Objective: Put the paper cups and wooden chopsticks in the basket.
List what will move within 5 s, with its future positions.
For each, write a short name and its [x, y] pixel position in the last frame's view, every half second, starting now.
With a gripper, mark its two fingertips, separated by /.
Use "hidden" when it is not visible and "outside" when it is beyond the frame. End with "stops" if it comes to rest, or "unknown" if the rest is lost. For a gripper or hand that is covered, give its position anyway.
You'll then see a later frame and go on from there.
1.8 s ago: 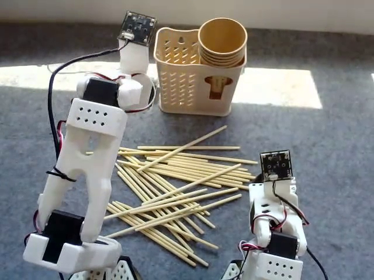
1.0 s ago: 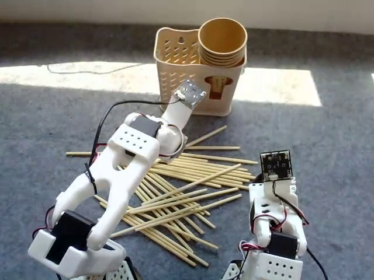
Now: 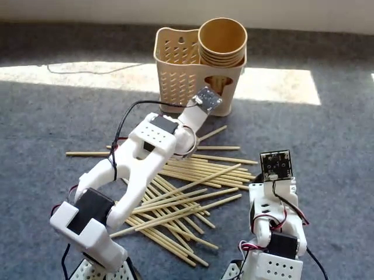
wooden chopstick: [182, 148] [182, 148] [182, 148] [179, 152] [179, 154] [184, 130] [191, 86] [182, 51] [168, 37] [165, 32] [165, 35]
left gripper: [175, 143]/[185, 155] [176, 145]/[184, 156] [176, 147]/[183, 156] [176, 151]/[180, 155] [177, 152]/[180, 155] [180, 131]/[183, 134] [183, 94]/[187, 96] [174, 48]/[180, 50] [165, 19]/[171, 20] [163, 10]/[169, 11] [161, 12]/[166, 12]

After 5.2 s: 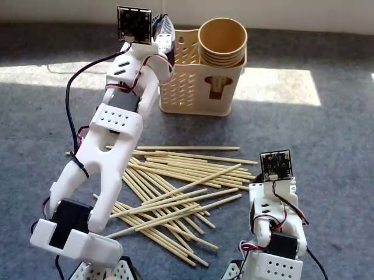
wooden chopstick: [165, 37] [168, 51] stops
wooden chopstick: [192, 184] [192, 184] [192, 184] [192, 184] [192, 184] [192, 184] [192, 184] [192, 184] [196, 181] [197, 181] [200, 185]
wooden chopstick: [153, 205] [153, 205] [153, 205] [153, 205] [153, 205] [153, 205] [153, 205] [153, 205] [153, 205] [153, 205] [166, 226]
wooden chopstick: [184, 201] [184, 201] [184, 201] [184, 201] [184, 201] [184, 201] [184, 201] [184, 201] [184, 201] [184, 201] [190, 217]
wooden chopstick: [188, 213] [188, 213] [188, 213] [188, 213] [188, 213] [188, 213] [188, 213] [188, 213] [188, 213] [188, 213] [195, 234]
wooden chopstick: [150, 223] [150, 223] [150, 223] [150, 223] [150, 223] [150, 223] [150, 223] [150, 223] [150, 223] [150, 223] [156, 242]
left gripper: [161, 15]/[167, 15] [155, 32]/[171, 33] [122, 62]/[143, 64] [89, 105]/[109, 106] [78, 150]/[96, 149] [76, 170]/[91, 169] [77, 174]/[91, 172] stops
right gripper: [261, 174]/[269, 174] [261, 174]/[269, 174] [261, 174]/[269, 174] [256, 174]/[265, 173] [246, 174]/[256, 172] [227, 169]/[239, 170] [220, 166]/[232, 170] [217, 166]/[229, 172] [219, 163]/[228, 170] [219, 163]/[227, 169] [221, 163]/[225, 167]

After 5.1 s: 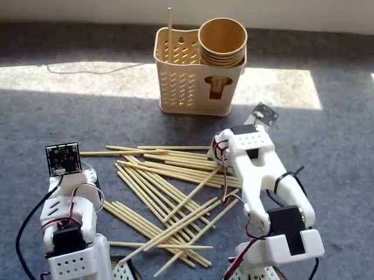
wooden chopstick: [200, 186] [203, 162] [210, 123] [214, 47] [207, 3] [200, 13] [188, 46] [183, 66] [182, 70] stops
wooden chopstick: [168, 230] [154, 206] [150, 200] [153, 205] stops
right gripper: [221, 163]/[224, 166] [227, 133]/[230, 136] [228, 92]/[233, 95] [240, 10]/[246, 13] [219, 0]/[225, 0] [212, 0]/[220, 0] [206, 5]/[222, 5] [204, 29]/[224, 28] [211, 91]/[230, 93] [197, 140]/[214, 143] [183, 171]/[198, 174]

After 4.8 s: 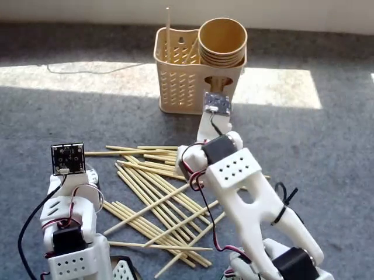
wooden chopstick: [153, 205] [153, 205] [156, 215] [170, 230] [166, 213] [169, 151] [173, 88] [182, 60] [190, 33] [180, 51] [171, 70]
right gripper: [186, 167]/[201, 170] [179, 177]/[194, 180] [183, 183]/[192, 186] [183, 184]/[188, 185] [176, 164]/[181, 166] [170, 107]/[175, 107] [174, 41]/[184, 42] [186, 20]/[199, 21] [199, 0]/[214, 0] [205, 29]/[221, 29] [211, 59]/[229, 58]

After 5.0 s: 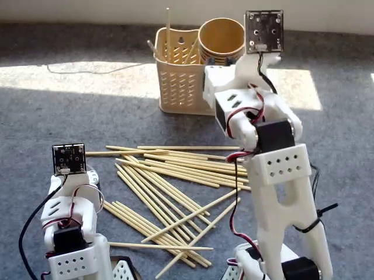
wooden chopstick: [171, 70] [173, 65] stops
wooden chopstick: [191, 216] [191, 216] [191, 216] [194, 219] [200, 224] [205, 229] [203, 198] [200, 152] [202, 67] [201, 7] [201, 36]
wooden chopstick: [158, 246] [158, 246] [158, 246] [158, 250] [157, 257] [157, 263] stops
right gripper: [211, 59]/[229, 58] [216, 126]/[232, 128] [219, 171]/[233, 175] [220, 184]/[232, 187] [220, 185]/[229, 188] [221, 186]/[226, 188] [218, 151]/[223, 153] [216, 101]/[221, 103] [218, 21]/[225, 22] [212, 1]/[218, 1] [208, 0]/[215, 0]

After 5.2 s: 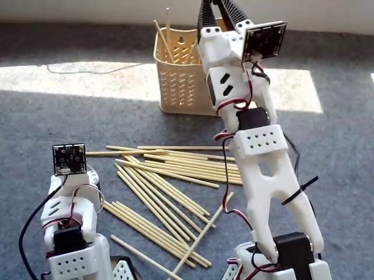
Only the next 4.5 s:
wooden chopstick: [200, 50] [196, 69] [194, 74] stops
right gripper: [206, 0]/[213, 0] [207, 0]/[224, 0] [202, 21]/[223, 16] [207, 81]/[228, 79] [215, 143]/[232, 144] [217, 183]/[232, 186] [216, 203]/[230, 207] [215, 207]/[229, 211] [216, 210]/[228, 214] [219, 215]/[224, 218]

